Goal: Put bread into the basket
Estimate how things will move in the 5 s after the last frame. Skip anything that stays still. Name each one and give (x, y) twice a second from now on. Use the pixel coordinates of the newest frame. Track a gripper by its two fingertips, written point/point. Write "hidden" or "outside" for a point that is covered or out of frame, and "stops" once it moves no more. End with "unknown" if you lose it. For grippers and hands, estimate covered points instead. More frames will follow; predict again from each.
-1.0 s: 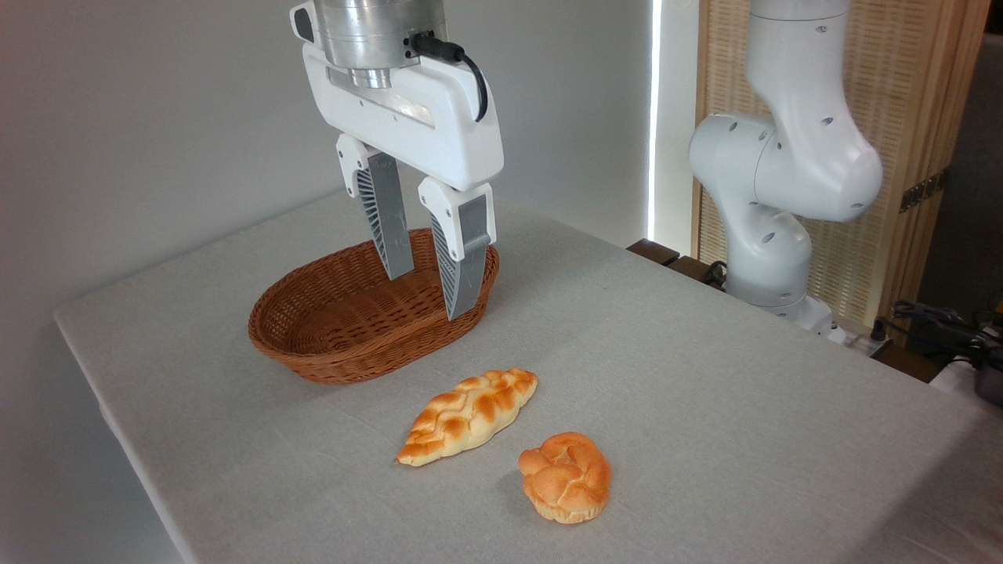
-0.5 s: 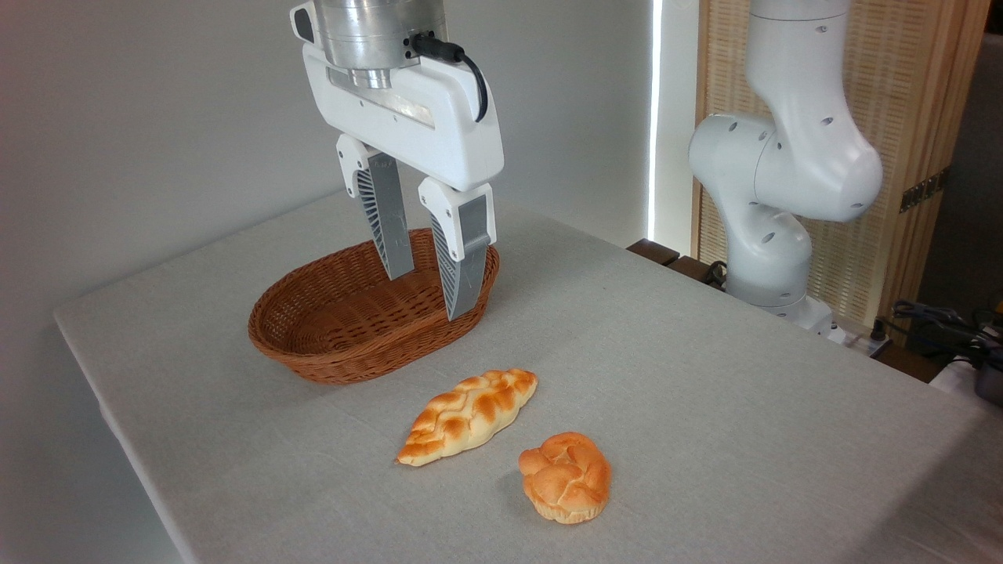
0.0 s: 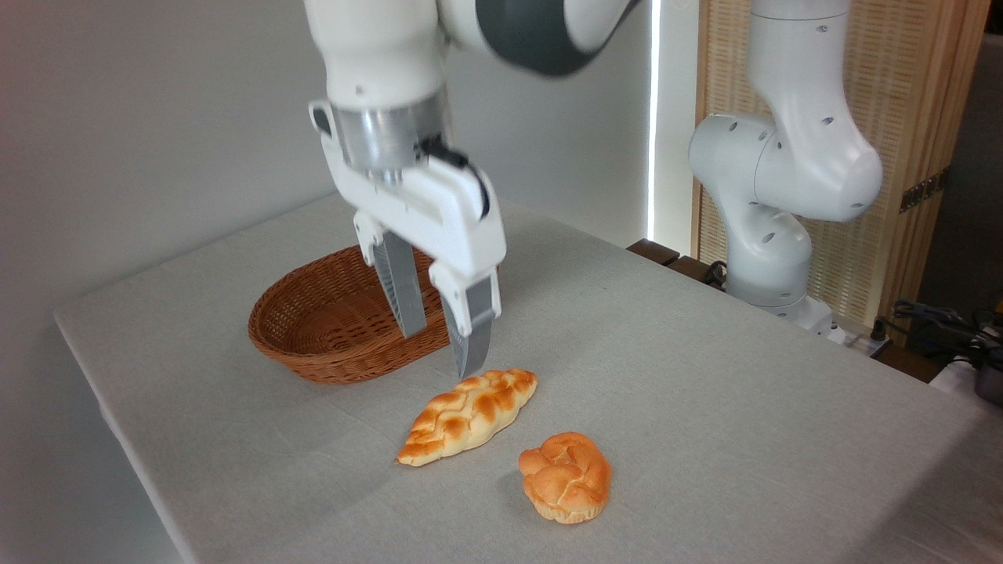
long braided bread: (467, 415) (467, 415) (467, 415) (462, 414) (456, 407) (398, 297) (351, 284) (354, 318) stops
robot gripper: (415, 332)/(472, 373) (441, 378)/(492, 417) (450, 406)/(495, 439) (451, 407)/(487, 434) (448, 404)/(476, 426) (388, 292)/(418, 313) (335, 268)/(366, 293) (333, 274)/(369, 309) (369, 242)/(408, 279) (400, 243)/(446, 283) (387, 245)/(435, 283)

